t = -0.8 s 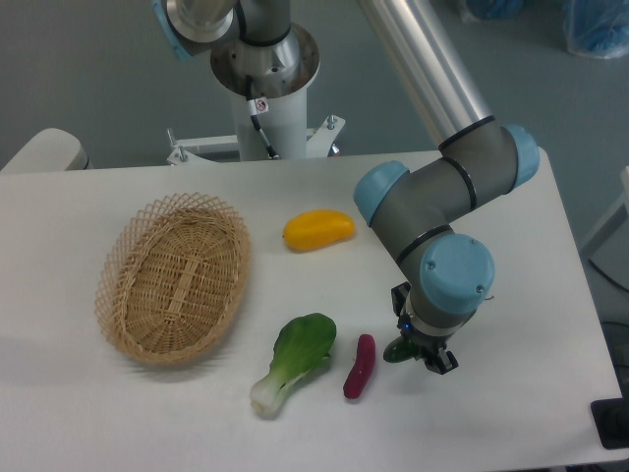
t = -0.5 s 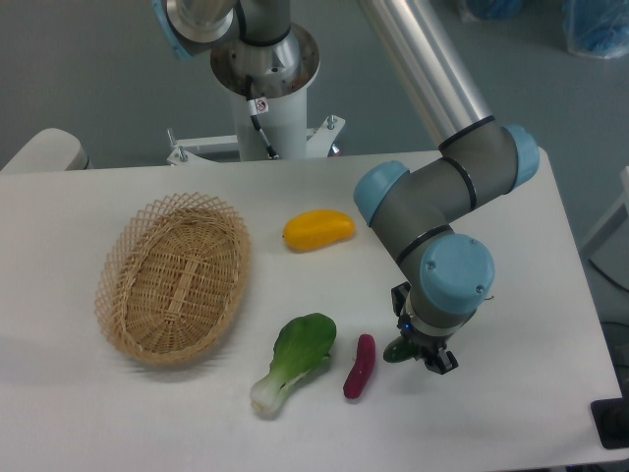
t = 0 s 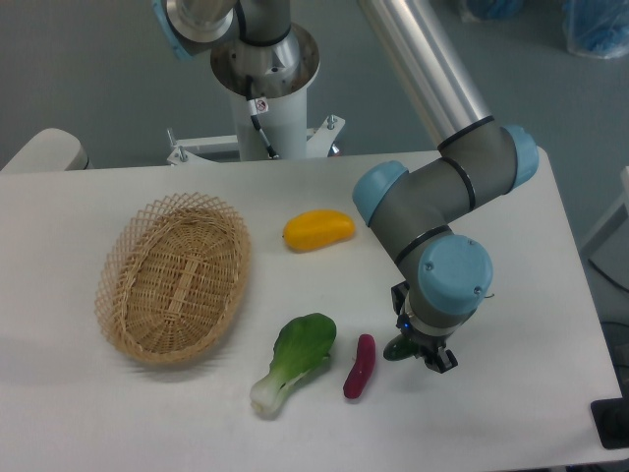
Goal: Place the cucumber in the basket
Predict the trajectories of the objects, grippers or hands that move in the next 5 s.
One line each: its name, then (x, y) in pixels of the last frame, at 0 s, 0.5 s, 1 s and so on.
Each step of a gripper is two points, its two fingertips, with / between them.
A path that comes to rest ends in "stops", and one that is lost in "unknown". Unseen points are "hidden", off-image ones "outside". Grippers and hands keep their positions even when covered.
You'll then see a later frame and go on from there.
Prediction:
dark green cucumber: (434, 328) (372, 313) (309, 297) (247, 281) (199, 262) (183, 255) (183, 258) (184, 266) stops
gripper: (419, 347)/(414, 339) (395, 346)/(391, 338) (333, 335)/(329, 328) (230, 297)/(227, 290) (174, 275)/(171, 268) (165, 269)/(162, 261) (169, 282)/(161, 260) (175, 305)/(158, 258) (233, 319)/(208, 274) (320, 340)/(294, 292) (391, 374)/(359, 326)

